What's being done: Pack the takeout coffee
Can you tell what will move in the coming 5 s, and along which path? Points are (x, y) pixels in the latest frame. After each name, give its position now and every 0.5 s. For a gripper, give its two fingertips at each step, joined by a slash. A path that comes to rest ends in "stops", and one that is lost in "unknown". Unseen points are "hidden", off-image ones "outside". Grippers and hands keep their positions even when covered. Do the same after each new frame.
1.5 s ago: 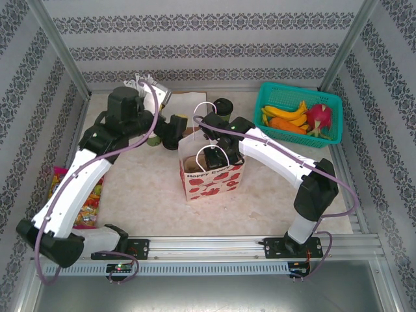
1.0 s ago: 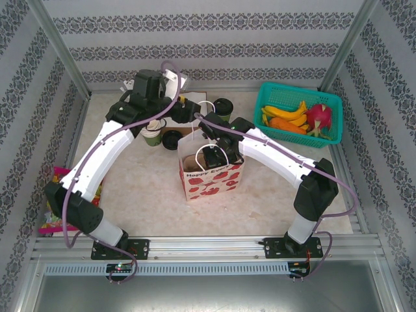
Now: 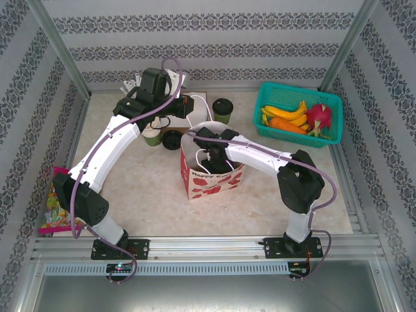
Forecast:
robot's left gripper: (193, 104)/(193, 104) (187, 102)/(187, 102) (192, 104)/(192, 104) (193, 106)/(193, 106) (193, 108)/(193, 108) (195, 109)/(195, 109) (195, 109)/(196, 109) (196, 110)/(197, 110) (198, 111)/(198, 111) (200, 112)/(200, 112) (201, 113)/(201, 114)
robot's right gripper: (215, 176)/(215, 176) (218, 183)/(218, 183) (211, 174)/(214, 173) (204, 171)/(217, 167) (217, 181)/(217, 181) (219, 184)/(219, 183) (217, 186)/(218, 186) (216, 187)/(218, 186) (204, 171)/(214, 165) (198, 156)/(214, 147) (207, 142)/(227, 128)

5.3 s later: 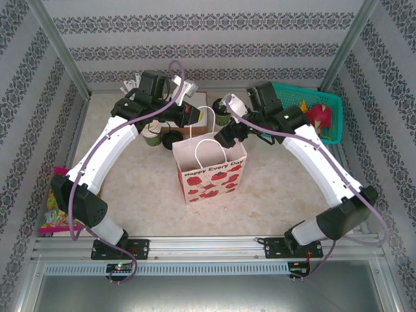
red and white paper bag: (210, 168) (210, 168) (210, 166) (210, 164) (210, 157) (205, 154) (197, 154) (191, 157) stops
brown cardboard cup carrier: hidden hidden hidden (213, 170) (213, 164) (206, 160) (195, 160) (189, 161) stops
robot's left gripper: (202, 116)/(202, 116) (203, 116)/(203, 116) (205, 116)/(205, 116) (202, 111)/(207, 116) (168, 98)/(191, 102) (153, 97)/(178, 96) (147, 100)/(174, 98) (155, 103)/(180, 102) (154, 103)/(180, 102) (153, 103)/(178, 103) (150, 107)/(176, 106)
robot's right gripper: (216, 137)/(231, 121) (217, 147)/(220, 129) (214, 141)/(214, 133) (222, 141)/(223, 141) (224, 140)/(224, 140) (225, 141)/(226, 141) (216, 148)/(217, 148) (208, 147)/(208, 147) (196, 152)/(212, 147) (211, 145)/(235, 132) (245, 119)/(269, 120)

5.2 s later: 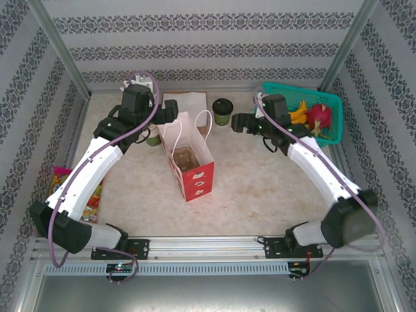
green coffee cup with black lid: (222, 111) (222, 111) (222, 111) (222, 111) (222, 110) (228, 123) (234, 145) (238, 155) stops
robot's left gripper: (146, 107)/(172, 106) (138, 106)/(165, 103) (135, 107)/(162, 104) (134, 108)/(161, 105) (134, 110)/(161, 107) (135, 114)/(162, 111) (136, 116)/(162, 113) stops
robot's right gripper: (236, 120)/(258, 121) (222, 106)/(243, 108) (217, 109)/(237, 111) (216, 107)/(235, 109) (217, 107)/(232, 109) (221, 120)/(237, 121) (229, 143)/(245, 144) (233, 157)/(252, 157) (233, 149)/(254, 151) stops

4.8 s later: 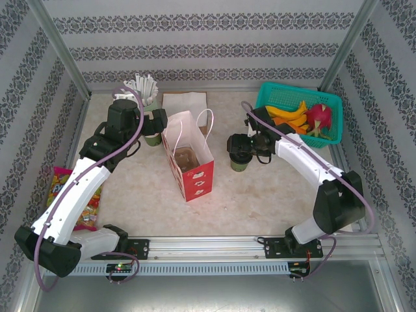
green coffee cup with black lid: (240, 158) (240, 158) (240, 158) (240, 158) (241, 158) (241, 157) (241, 157) (243, 154) (245, 152) (245, 149) (241, 147)
robot's left gripper: (135, 117)/(161, 113) (134, 117)/(160, 113) (134, 117)/(160, 113) (134, 117)/(160, 114) (134, 117)/(160, 114) (134, 118)/(160, 115) (132, 118)/(159, 115) (128, 115)/(154, 111) (137, 104)/(161, 100) (163, 99)/(182, 109) (167, 111)/(180, 120)
robot's right gripper: (232, 148)/(253, 151) (231, 151)/(254, 151) (230, 154)/(252, 153) (231, 155)/(254, 153) (231, 156)/(253, 152) (231, 159)/(254, 155) (232, 158)/(252, 154) (235, 160)/(255, 156) (240, 157)/(260, 154) (241, 154)/(262, 150) (237, 152)/(259, 147)

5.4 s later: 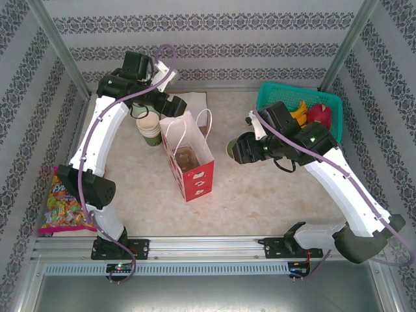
red and white paper bag: (188, 157) (189, 156) (190, 154) (193, 155) (196, 155) (197, 155) (196, 155) (194, 155) (195, 155) stops
brown cardboard cup carrier: (187, 162) (187, 162) (189, 161) (191, 162) (194, 162) stops
green coffee cup with black lid: (241, 146) (241, 146) (239, 142) (226, 138) (210, 144) (205, 150) (201, 154) (198, 157) (199, 159) (202, 160) (205, 160)
robot's left gripper: (167, 97)/(184, 108) (171, 110)/(182, 116) (176, 119)/(177, 119) (183, 120)/(183, 120) stops
robot's right gripper: (238, 153)/(259, 147) (237, 154)/(258, 148) (240, 150)/(261, 144) (226, 145)/(245, 136) (208, 149)/(227, 139) (205, 157)/(225, 146) (192, 158)/(212, 146) (194, 155)/(214, 144) (193, 165)/(213, 154) (195, 163)/(215, 152) (199, 163)/(218, 151)

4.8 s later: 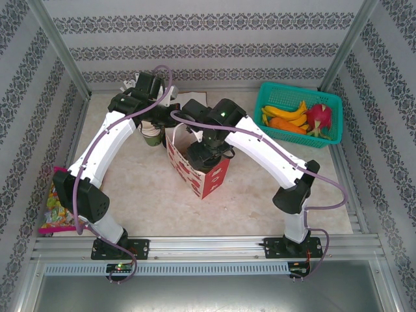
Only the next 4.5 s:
red and white paper bag: (198, 154) (198, 155) (200, 157) (202, 161) (201, 164) (200, 166) (201, 166) (205, 166) (205, 163) (205, 162)
brown cardboard cup carrier: (195, 162) (196, 163) hidden hidden hidden hidden hidden (205, 173) (203, 169) (203, 167)
green coffee cup with black lid: (204, 160) (205, 161) (207, 161) (208, 161) (208, 161) (207, 162) (207, 162) (207, 164) (213, 170) (213, 171)
robot's left gripper: (184, 122)/(184, 122) (185, 123)/(185, 123) (176, 120)/(185, 121) (181, 141)/(185, 147) (182, 151)/(182, 162) (169, 127)/(180, 132) (173, 135)/(177, 136) (182, 131)/(182, 131) (181, 129)/(182, 129) (178, 126)/(179, 126)
robot's right gripper: (199, 162)/(218, 151) (200, 164)/(219, 153) (202, 165)/(221, 154) (202, 163)/(221, 152) (201, 166)/(218, 154) (201, 167)/(218, 154) (201, 168)/(217, 154) (201, 171)/(216, 157) (210, 178)/(225, 164) (211, 181)/(225, 168)

